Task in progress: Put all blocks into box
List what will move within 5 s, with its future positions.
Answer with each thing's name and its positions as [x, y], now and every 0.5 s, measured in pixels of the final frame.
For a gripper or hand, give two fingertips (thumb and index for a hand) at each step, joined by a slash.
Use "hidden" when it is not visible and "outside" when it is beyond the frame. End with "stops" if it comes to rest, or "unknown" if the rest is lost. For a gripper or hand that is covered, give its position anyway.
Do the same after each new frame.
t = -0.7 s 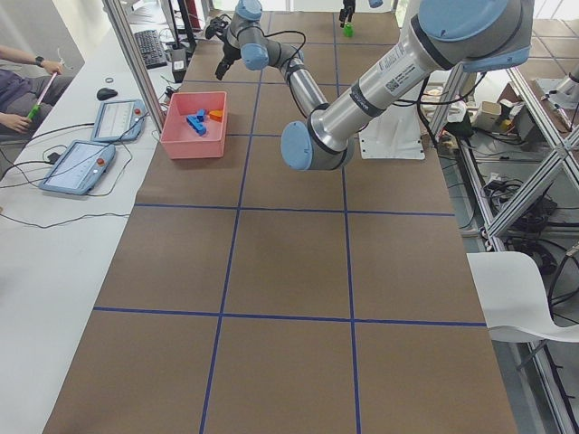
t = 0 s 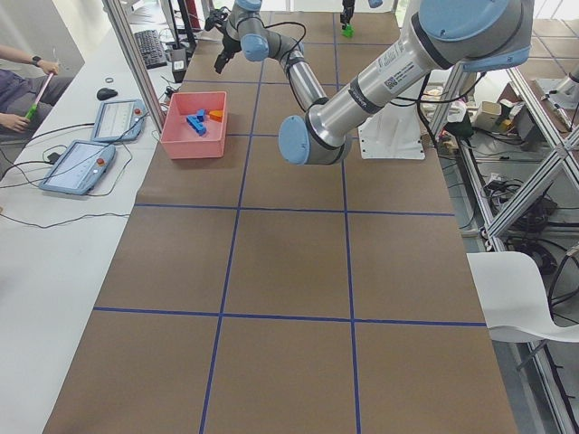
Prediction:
green block: [347, 31] [345, 30] [342, 30] [322, 28] [288, 18] [255, 13] [235, 29] [217, 48] [207, 78] hidden hidden
hand on the left: [28, 119]/[27, 125] [25, 118]/[24, 123] [22, 117]/[22, 122] [19, 115]/[19, 120] [18, 115]/[18, 121] [17, 116]/[18, 121] [16, 115]/[18, 121] [16, 115]/[17, 120] [16, 116]/[17, 121] [17, 115]/[18, 121] [19, 110]/[19, 115]
robot's left gripper: [218, 72]/[230, 58] [218, 72]/[229, 58] [221, 80]/[232, 66] [229, 109]/[242, 96] [225, 144]/[241, 133] [225, 169]/[240, 154] [222, 196]/[236, 177] [217, 208]/[233, 188] [220, 213]/[236, 193] [228, 227]/[243, 205] [235, 240]/[247, 217]
robot's right gripper: [344, 30]/[348, 27] [345, 31]/[347, 29] [338, 30]/[340, 28] [319, 27]/[320, 26] [283, 18]/[285, 16] [249, 9]/[251, 6] [225, 21]/[227, 18] [211, 49]/[215, 45] [201, 82]/[205, 78] [202, 99]/[207, 95] [199, 92]/[211, 82]

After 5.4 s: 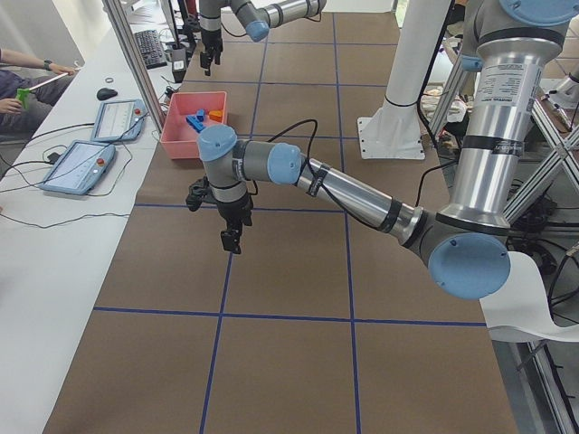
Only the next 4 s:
hand on the right: [67, 72]/[75, 73] [63, 73]/[71, 74] [59, 74]/[68, 75] [58, 74]/[65, 75] [56, 73]/[63, 75] stops
robot's left gripper: [237, 252]/[248, 226] [243, 279]/[257, 250] [262, 304]/[275, 273] [269, 307]/[278, 275] [273, 309]/[281, 276] stops
robot's right gripper: [208, 76]/[217, 66] [226, 51]/[230, 42] [249, 24]/[249, 15] [279, 2]/outside outside outside [289, 2]/outside [290, 14]/[290, 4] [294, 16]/[293, 6]

